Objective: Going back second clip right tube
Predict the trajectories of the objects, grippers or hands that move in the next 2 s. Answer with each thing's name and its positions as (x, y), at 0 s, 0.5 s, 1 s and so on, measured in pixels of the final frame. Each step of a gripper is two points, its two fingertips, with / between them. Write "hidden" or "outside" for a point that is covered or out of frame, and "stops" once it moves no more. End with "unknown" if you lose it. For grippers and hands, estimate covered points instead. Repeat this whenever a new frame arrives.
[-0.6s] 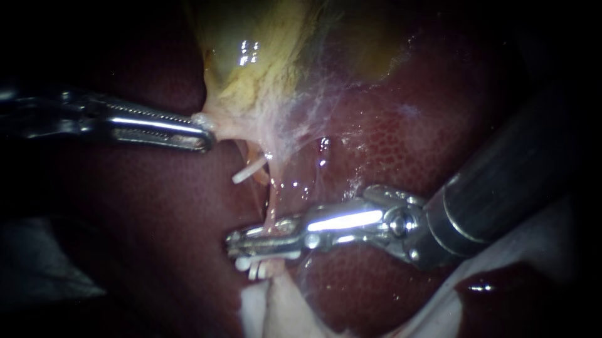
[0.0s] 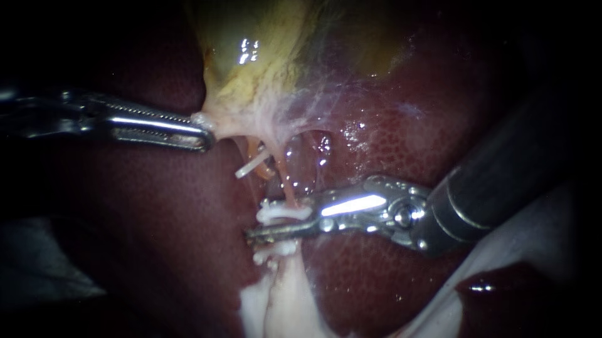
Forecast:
right gripper: (262, 206)/(248, 237) (290, 187)/(274, 222) (312, 182)/(301, 228) (342, 171)/(335, 229) (358, 170)/(355, 230)

